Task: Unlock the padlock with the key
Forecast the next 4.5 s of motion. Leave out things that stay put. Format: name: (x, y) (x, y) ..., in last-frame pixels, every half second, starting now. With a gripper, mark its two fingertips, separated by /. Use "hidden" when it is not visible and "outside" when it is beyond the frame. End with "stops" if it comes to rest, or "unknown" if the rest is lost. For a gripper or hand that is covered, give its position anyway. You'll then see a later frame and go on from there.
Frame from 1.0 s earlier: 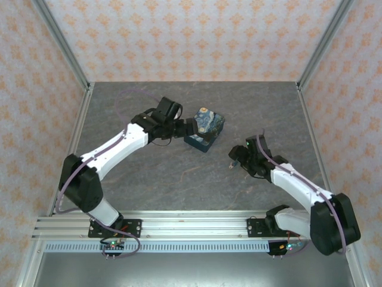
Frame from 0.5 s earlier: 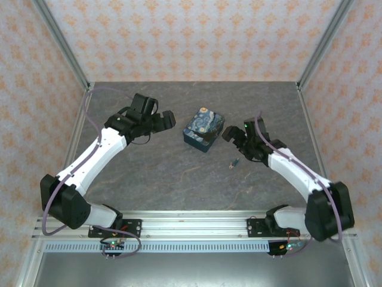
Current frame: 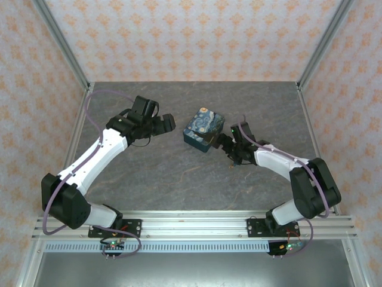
small blue padlock with key: (235, 163) (245, 170) (245, 170) (245, 170) (237, 167) (229, 164) stops
robot's left gripper: (150, 129)/(170, 123) (150, 129)/(170, 123) (149, 129)/(170, 123) (149, 129)/(170, 123) (150, 129)/(171, 123) (134, 131)/(157, 126) (103, 129)/(126, 122) (105, 138)/(126, 133) (115, 133)/(136, 131) (116, 132)/(137, 131)
robot's right gripper: (214, 144)/(229, 155) (229, 144)/(243, 156) (239, 145)/(253, 159) (235, 157)/(250, 170) (217, 146)/(234, 156) (249, 136)/(264, 150) (275, 124)/(293, 137) (272, 132)/(290, 142) (259, 132)/(278, 138) (259, 131)/(278, 136)

